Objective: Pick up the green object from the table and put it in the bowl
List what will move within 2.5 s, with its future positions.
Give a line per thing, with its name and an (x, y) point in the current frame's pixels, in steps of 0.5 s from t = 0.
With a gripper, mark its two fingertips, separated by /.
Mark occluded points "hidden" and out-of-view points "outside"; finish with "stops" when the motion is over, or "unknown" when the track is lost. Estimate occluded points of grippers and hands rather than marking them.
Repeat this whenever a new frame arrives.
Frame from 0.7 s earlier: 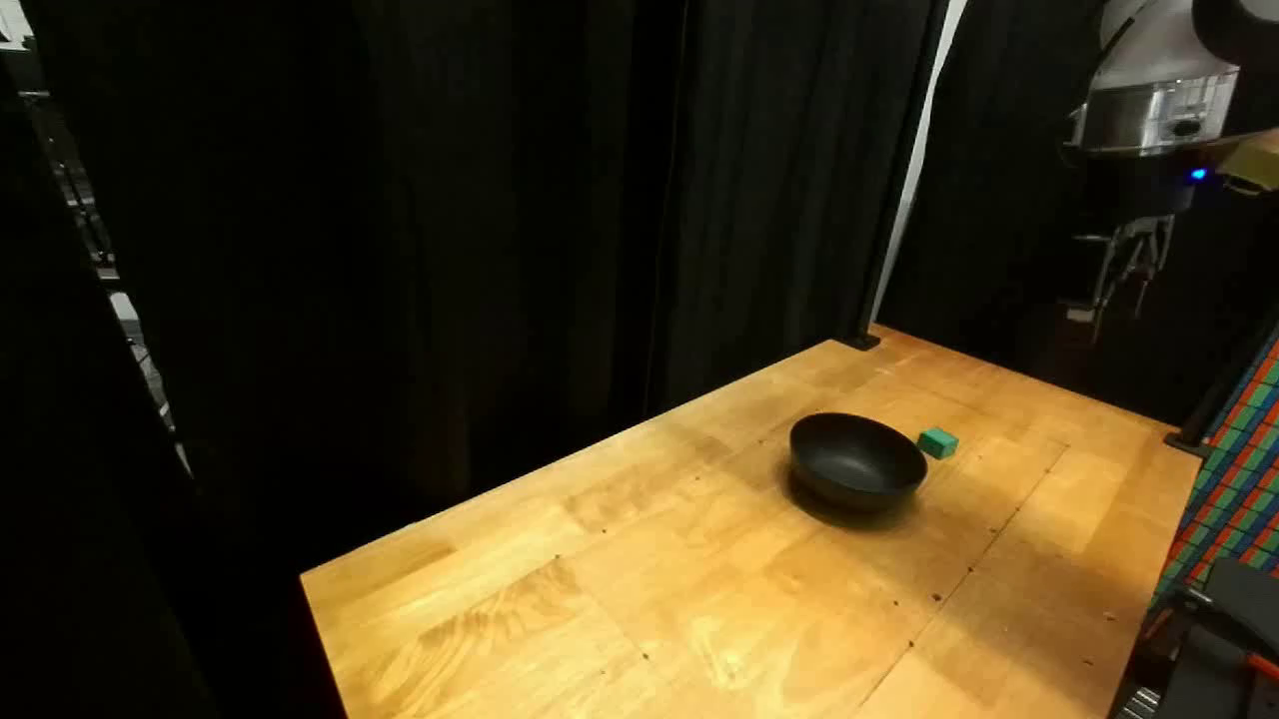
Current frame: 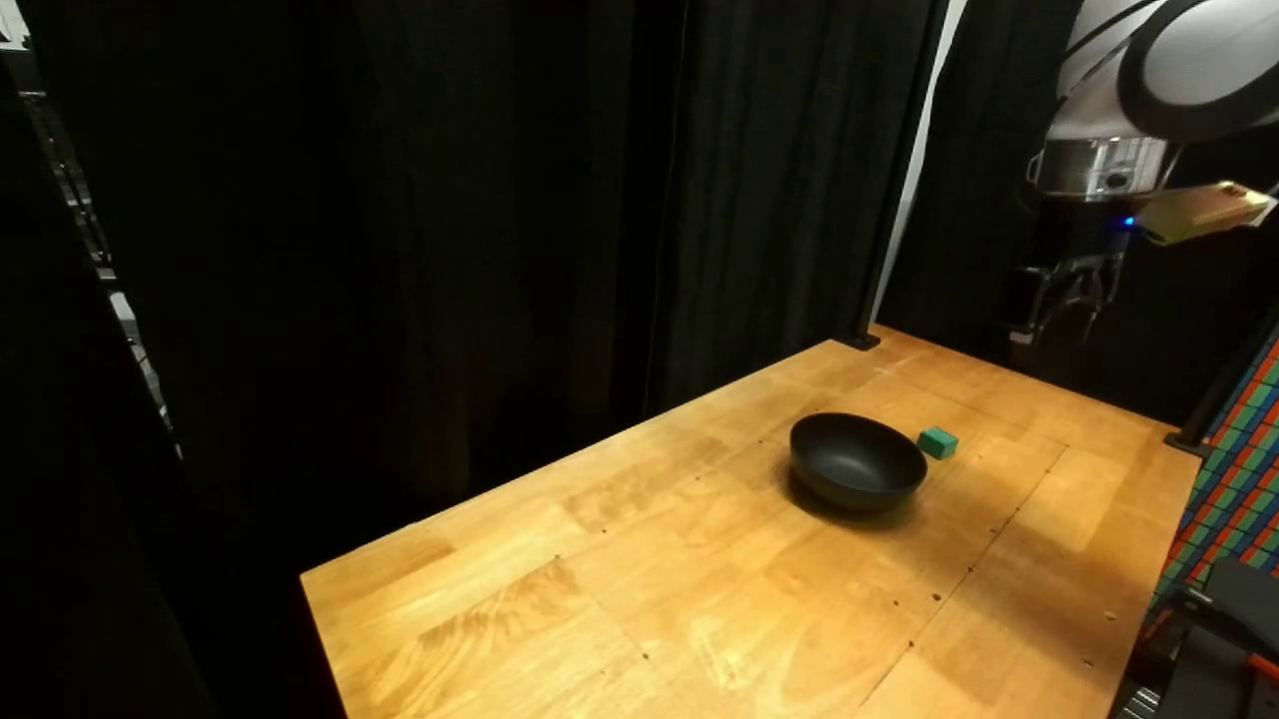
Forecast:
green block: (937, 443) (937, 443) (937, 443) (938, 443) (947, 443) (910, 397)
gripper: (1071, 344)/(1025, 363) (1001, 396)/(949, 406) (971, 425)/(920, 432) (965, 435)/(917, 441) (963, 444)/(940, 447) (926, 402)/(901, 397)

